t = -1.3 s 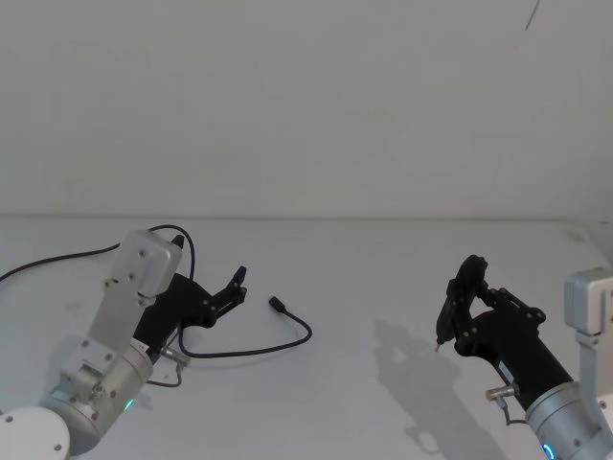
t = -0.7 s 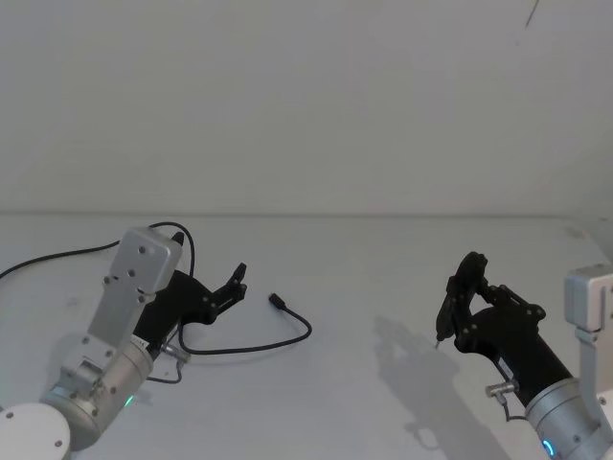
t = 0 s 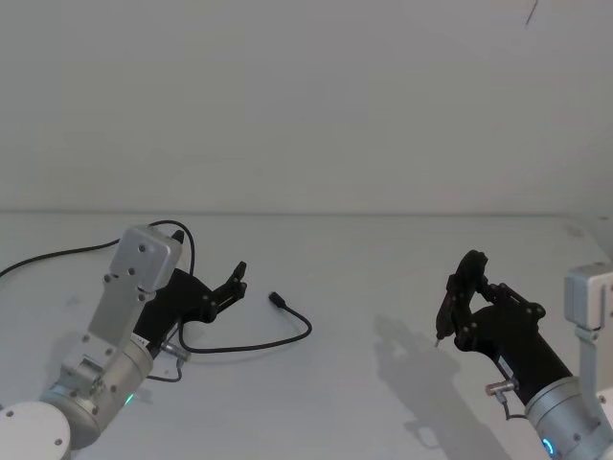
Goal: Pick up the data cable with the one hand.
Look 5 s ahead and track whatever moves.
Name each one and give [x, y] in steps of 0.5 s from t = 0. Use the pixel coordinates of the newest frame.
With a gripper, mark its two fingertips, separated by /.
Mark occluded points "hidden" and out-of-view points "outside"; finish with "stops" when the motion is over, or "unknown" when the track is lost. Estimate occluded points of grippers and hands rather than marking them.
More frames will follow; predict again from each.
left gripper: [180, 232]/[242, 263] [212, 258]/[270, 292] [244, 285]/[297, 322] [277, 302]/[323, 343] [282, 305]/[329, 343] [276, 310]/[325, 345] [269, 319]/[319, 353] [274, 328]/[311, 354] [286, 336]/[302, 349] [299, 334]/[305, 340] [317, 318]/[324, 324]

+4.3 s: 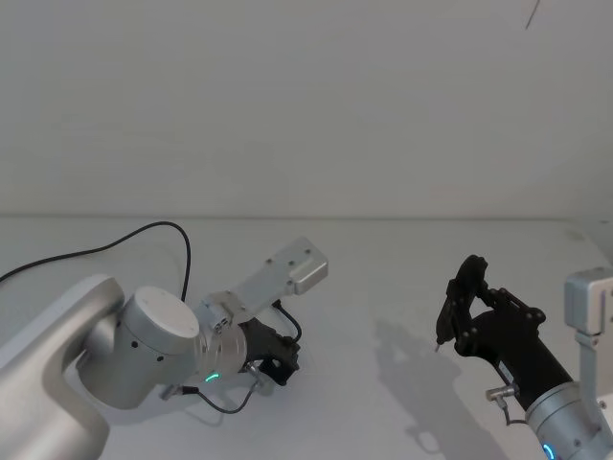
black data cable: [186, 284] [194, 281] [203, 279] [213, 272] [212, 287] [209, 292] [208, 295] stops
black electric screwdriver: [460, 297] [460, 297] [460, 297] [475, 279] [500, 250] [498, 220] [450, 233] [407, 245] [390, 249] stops
left gripper: [291, 340]/[298, 346] [310, 324]/[317, 331] [329, 309]/[335, 315] [342, 307]/[347, 315] [329, 343]/[332, 352] [320, 356]/[321, 365] [318, 362]/[319, 371] [316, 367]/[317, 376] stops
right gripper: [454, 283]/[477, 280] [454, 283]/[477, 280] [454, 283]/[477, 280] [467, 266]/[490, 262] [492, 238]/[515, 233] [494, 211]/[516, 205] [446, 222]/[467, 217] [403, 232]/[423, 228] [386, 235]/[406, 231] stops

